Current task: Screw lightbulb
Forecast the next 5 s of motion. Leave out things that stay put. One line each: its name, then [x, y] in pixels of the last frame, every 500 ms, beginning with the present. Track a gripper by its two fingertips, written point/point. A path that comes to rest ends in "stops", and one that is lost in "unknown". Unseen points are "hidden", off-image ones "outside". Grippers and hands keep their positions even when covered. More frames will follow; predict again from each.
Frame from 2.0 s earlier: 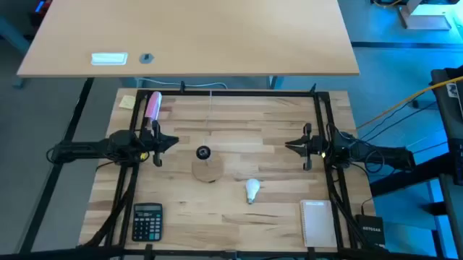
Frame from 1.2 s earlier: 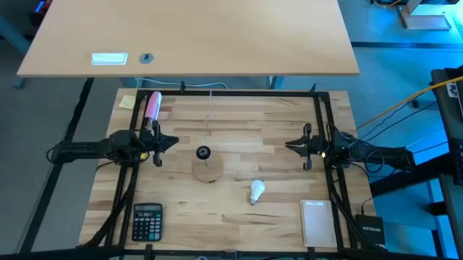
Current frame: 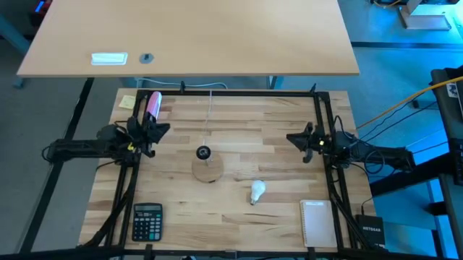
white light bulb: [258, 191] [253, 190] [257, 191] [260, 192] [260, 192] [259, 191] [260, 191] [259, 191] [258, 185] [255, 168] [252, 152]
robot's left gripper: [172, 126]/[172, 127] [191, 153]/[191, 153] [219, 202]/[219, 202] [239, 201]/[240, 207] [248, 198]/[252, 210] [252, 193]/[257, 203] [249, 191]/[254, 200] [250, 193]/[251, 197] [251, 190]/[253, 195] [248, 175]/[249, 180] [242, 155]/[244, 160]
robot's right gripper: [286, 137]/[287, 135] [287, 146]/[286, 139] [288, 156]/[285, 146] [289, 162]/[285, 151] [284, 172]/[280, 162] [276, 172]/[276, 161] [271, 178]/[270, 168] [273, 183]/[270, 173] [278, 181]/[274, 171] [276, 165]/[272, 151] [266, 158]/[259, 139]

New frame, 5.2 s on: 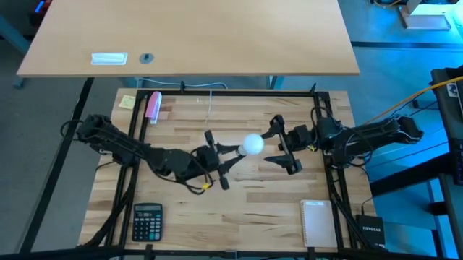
white light bulb: [251, 145] [250, 139] [249, 133] [247, 126] [241, 128] [237, 131] [235, 134] [228, 140] [216, 147] [212, 145] [209, 138]
lamp socket with round wooden base: [207, 165] [207, 165] [207, 165] [207, 165] [207, 165] [207, 164] [209, 165] [211, 171] [213, 174] [214, 172] [211, 164]
robot's left gripper: [243, 149]/[245, 154] [245, 146]/[247, 152] [224, 130]/[232, 145] [182, 144]/[189, 156] [197, 147]/[202, 158] [205, 148]/[206, 159] [210, 148]/[211, 156] [216, 160]/[215, 167] [217, 161]/[216, 167] [217, 158]/[217, 165] [214, 143]/[216, 149]
robot's right gripper: [263, 158]/[256, 138] [251, 157]/[245, 136] [247, 150]/[244, 132] [240, 132]/[240, 116] [232, 135]/[230, 120] [232, 136]/[230, 121] [230, 138]/[227, 124] [226, 150]/[219, 136] [212, 155]/[204, 143] [209, 156]/[203, 143] [203, 143]/[201, 129]

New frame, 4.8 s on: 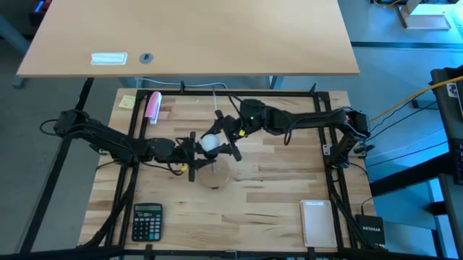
white light bulb: [210, 144] [208, 129] [209, 127] [210, 132] [211, 132] [211, 132] [211, 133] stops
lamp socket with round wooden base: [213, 170] [209, 155] [207, 150] [207, 151] stops
robot's left gripper: [216, 152]/[216, 158] [210, 134]/[213, 140] [209, 134]/[212, 140] [210, 135]/[213, 141] [210, 135]/[213, 141] [210, 135]/[213, 141] [209, 136]/[213, 142] [209, 136]/[213, 142] [210, 137]/[214, 143] stops
robot's right gripper: [206, 150]/[202, 137] [201, 133]/[202, 120] [199, 136]/[202, 123] [201, 142]/[202, 126] [202, 142]/[202, 126] [216, 142]/[215, 125] [227, 134]/[226, 115] [216, 142]/[214, 120] [210, 141]/[207, 120] [208, 140]/[206, 122] [209, 142]/[206, 124]

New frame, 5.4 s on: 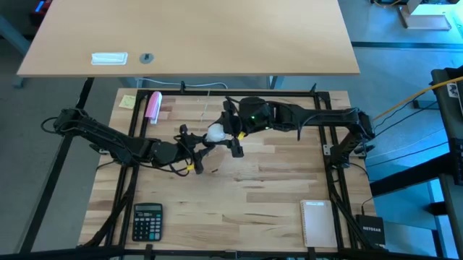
white light bulb: [216, 134] [216, 131] [216, 139] [219, 152] [217, 157] [216, 145] [216, 133] [216, 128] [214, 128] [214, 127] [220, 133]
lamp socket with round wooden base: [208, 154] [203, 154] [205, 160] [202, 183] [205, 185] [206, 170] [207, 157] [203, 148] [206, 147] [206, 147] [209, 151]
robot's left gripper: [212, 139]/[215, 146] [210, 139]/[213, 146] [214, 148]/[216, 155] [214, 167]/[213, 173] [216, 168]/[214, 175] [216, 152]/[217, 158] [212, 137]/[216, 143] [213, 130]/[218, 135] [213, 129]/[218, 134] [213, 130]/[219, 135] [216, 133]/[221, 138]
robot's right gripper: [212, 141]/[210, 127] [212, 139]/[211, 125] [212, 147]/[209, 134] [218, 161]/[211, 149] [216, 168]/[208, 156] [214, 157]/[211, 145] [211, 146]/[213, 134] [212, 141]/[216, 130] [209, 144]/[212, 131] [213, 146]/[216, 130] [227, 149]/[227, 132]

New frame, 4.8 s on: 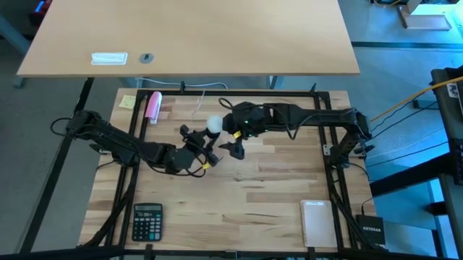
white light bulb: [215, 126] [227, 144] [229, 146] [229, 147] [229, 147] [229, 147] [229, 148] [227, 144] [224, 138] stops
lamp socket with round wooden base: [206, 146] [213, 157] [215, 158] [216, 158] [216, 158] [216, 158] [216, 159] [215, 156] [213, 152] [212, 148] [215, 153]
robot's left gripper: [213, 129]/[218, 134] [224, 147]/[227, 154] [225, 153]/[227, 160] [224, 151]/[225, 158] [224, 152]/[225, 158] [224, 152]/[225, 159] [224, 152]/[226, 159] [221, 142]/[224, 148] [218, 136]/[222, 142] [219, 133]/[223, 140] [223, 139]/[226, 146]
robot's right gripper: [220, 147]/[221, 130] [238, 145]/[236, 126] [245, 152]/[239, 134] [237, 150]/[231, 131] [237, 153]/[230, 134] [236, 156]/[229, 139] [232, 153]/[227, 140] [228, 147]/[228, 136] [221, 146]/[226, 133] [223, 153]/[229, 136] [241, 146]/[243, 127]

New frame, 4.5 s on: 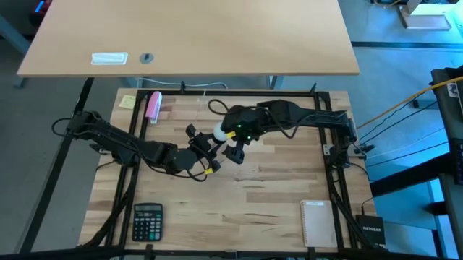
white light bulb: [221, 132] [223, 135] [224, 139] [225, 141] [226, 144] [228, 152] [226, 140] [224, 127] [221, 120] [222, 126] [230, 148]
lamp socket with round wooden base: [212, 148] [215, 153] [217, 158] [218, 160] [218, 160] [220, 168] [216, 157] [212, 147] [211, 140] [216, 145] [223, 168]
robot's left gripper: [219, 133]/[223, 140] [223, 139]/[226, 146] [225, 145]/[228, 152] [225, 146]/[228, 153] [225, 147]/[228, 154] [228, 157]/[230, 164] [228, 158]/[229, 165] [221, 135]/[225, 141] [218, 124]/[223, 130] [218, 123]/[223, 129] [232, 157]/[232, 165]
robot's right gripper: [223, 153]/[229, 136] [241, 146]/[243, 127] [239, 145]/[236, 123] [241, 143]/[237, 122] [236, 150]/[230, 128] [230, 164]/[219, 144] [230, 162]/[222, 149] [219, 135]/[220, 122] [217, 128]/[220, 115] [224, 140]/[225, 121] [243, 158]/[234, 138]

